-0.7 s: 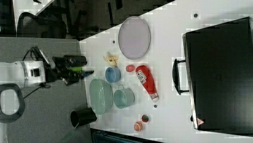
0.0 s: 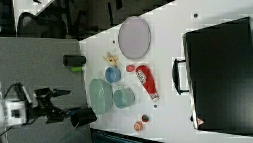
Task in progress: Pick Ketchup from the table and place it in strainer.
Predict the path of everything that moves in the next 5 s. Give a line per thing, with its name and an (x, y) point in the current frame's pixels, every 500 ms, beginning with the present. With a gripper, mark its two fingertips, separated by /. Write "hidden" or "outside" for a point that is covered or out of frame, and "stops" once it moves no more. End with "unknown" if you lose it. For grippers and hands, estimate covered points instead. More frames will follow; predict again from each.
red ketchup bottle: (147, 82) (147, 82) (147, 82) (146, 82) (146, 82) (141, 82) (126, 81) (112, 80) (101, 86) (90, 93) (80, 100)
robot gripper: (80, 108)/(70, 92) (104, 95)/(96, 85) (127, 81)/(122, 79) (139, 79)/(135, 78) (148, 80)/(144, 79) (148, 80)/(144, 79) (134, 79)/(129, 78) (120, 77)/(114, 77) (108, 85)/(103, 85) (97, 92)/(92, 92) (86, 99)/(81, 100)

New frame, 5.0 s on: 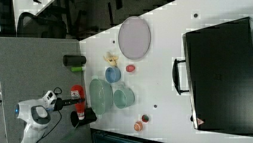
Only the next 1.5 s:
red ketchup bottle: (79, 101) (92, 98) (100, 96) (101, 97)
robot gripper: (85, 100)/(80, 101) (94, 98)/(90, 99) (97, 95)/(92, 94) (90, 89)/(83, 85)

